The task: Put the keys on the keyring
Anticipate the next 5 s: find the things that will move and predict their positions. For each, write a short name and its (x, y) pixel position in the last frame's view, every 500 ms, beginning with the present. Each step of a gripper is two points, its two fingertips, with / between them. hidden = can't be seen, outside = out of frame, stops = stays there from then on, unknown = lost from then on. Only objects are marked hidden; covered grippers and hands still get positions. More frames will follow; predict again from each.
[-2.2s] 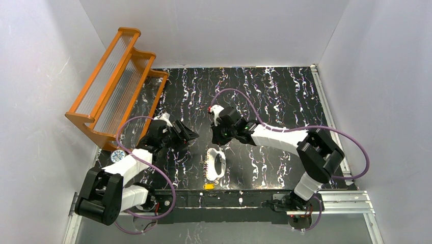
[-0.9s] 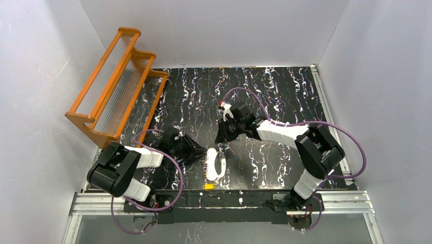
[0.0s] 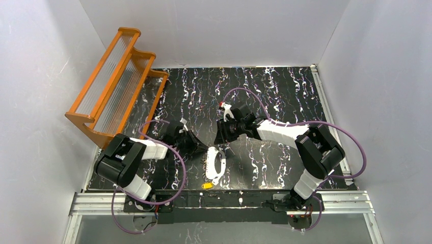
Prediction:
metal keyring plate: (215, 164) (211, 149) (207, 135) (213, 133) (217, 134) (214, 137) (213, 134) (212, 133) (213, 135) (217, 137) (217, 137)
key with solid yellow tag: (209, 185) (210, 166) (212, 148) (207, 141) (210, 140) (205, 143) (210, 140) (211, 141) (213, 146) (217, 145) (218, 145)
robot's left gripper: (207, 147)/(207, 147) (214, 120)/(215, 119) (209, 115)/(210, 116) (209, 120)/(209, 121) (210, 120)/(211, 121) (212, 121)/(212, 122) (212, 120)/(212, 122) (212, 119)/(213, 120) (208, 116)/(210, 127) (210, 121)/(212, 128) (215, 125)/(215, 127)
robot's right gripper: (215, 142)/(219, 141) (220, 121)/(228, 115) (223, 120)/(229, 107) (218, 124)/(220, 114) (212, 126)/(213, 119) (211, 127)/(212, 117) (213, 120)/(214, 115) (212, 120)/(212, 120) (213, 123)/(213, 123) (216, 125)/(216, 125) (216, 127)/(216, 127)

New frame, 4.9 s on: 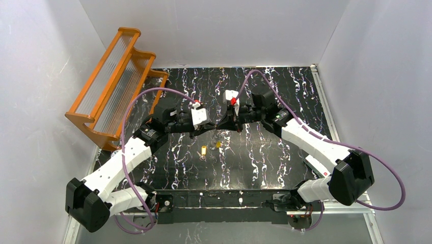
robot's left gripper: (215, 125)/(215, 127) (214, 122)/(215, 129) (202, 122)/(206, 136) (207, 124)/(210, 138) (214, 125)/(216, 132) (220, 129)/(220, 135) (221, 130)/(222, 133) (221, 131)/(222, 134) (222, 130)/(222, 132) (220, 128)/(220, 129) (219, 126)/(219, 128)
robot's right gripper: (216, 127)/(216, 127) (215, 127)/(215, 127) (223, 138)/(223, 138) (223, 139)/(223, 139) (220, 130)/(220, 130) (221, 131)/(221, 131) (221, 132)/(221, 132) (221, 133)/(221, 133) (221, 132)/(221, 131) (222, 133)/(223, 118) (221, 128)/(222, 122)

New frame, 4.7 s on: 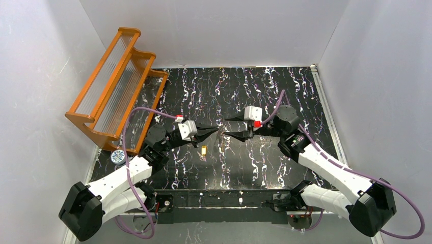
robot's right gripper: (223, 131)/(225, 119) (220, 128)/(220, 125) (219, 128)/(219, 128) (222, 127)/(222, 127) (221, 130)/(221, 130) (220, 131)/(220, 131) (218, 131)/(221, 121) (228, 127)/(230, 119) (229, 127)/(229, 121) (227, 124)/(226, 119) (224, 125)/(223, 121)

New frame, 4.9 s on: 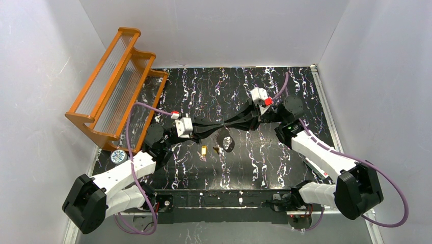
key with solid yellow tag: (217, 149) (224, 146) (226, 152) (228, 153) (230, 151) (228, 149) (229, 151) stops
robot's left gripper: (223, 123)/(224, 125) (223, 123)/(223, 124) (219, 120)/(222, 129) (206, 115)/(216, 134) (193, 132)/(209, 141) (195, 155)/(207, 154) (199, 157)/(205, 155) (202, 154)/(204, 154) (200, 153)/(205, 152) stops
robot's right gripper: (224, 125)/(224, 121) (223, 124)/(223, 124) (222, 127)/(222, 127) (224, 128)/(224, 128) (226, 130)/(226, 130) stops

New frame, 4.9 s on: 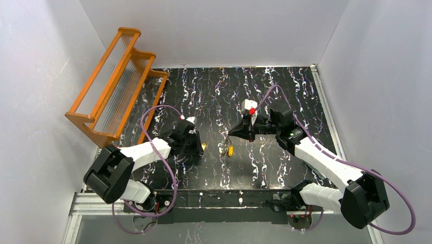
robot's left gripper: (199, 151)/(202, 151) (200, 153)/(201, 153) (199, 154)/(202, 154) (203, 153)/(204, 153) (202, 150)/(206, 149) (202, 149)/(209, 149) (204, 150)/(209, 150) (207, 149)/(208, 149) (205, 144)/(207, 144) (205, 150)/(209, 150) (208, 151)/(211, 151)

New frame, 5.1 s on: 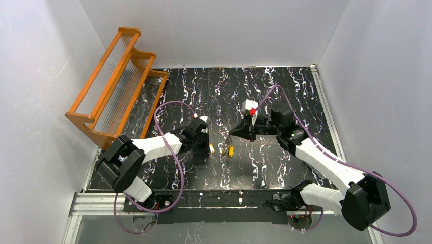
metal keyring plate: (227, 145) (227, 145) (225, 145) (222, 143) (221, 145) (221, 144) (221, 143) (222, 144) (226, 143) (233, 140) (235, 140)
key with white-labelled yellow tag: (211, 149) (211, 148) (205, 128) (212, 125) (219, 135) (219, 141) (216, 153) (215, 153) (219, 152) (231, 148) (232, 147)
robot's left gripper: (209, 151)/(210, 151) (209, 148)/(210, 148) (203, 123)/(204, 123) (213, 118)/(214, 119) (219, 128)/(219, 129) (221, 133)/(221, 134) (220, 135)/(220, 137) (210, 131)/(213, 137) (194, 141)/(208, 145) (210, 150)/(218, 151) (210, 147)/(217, 155)
robot's right gripper: (229, 132)/(229, 132) (229, 132)/(229, 132) (227, 132)/(227, 132) (223, 134)/(223, 134) (223, 135)/(223, 135) (223, 135)/(223, 135) (222, 132)/(222, 132) (224, 133)/(224, 133) (230, 131)/(230, 131) (234, 129)/(234, 129) (236, 127)/(236, 127)

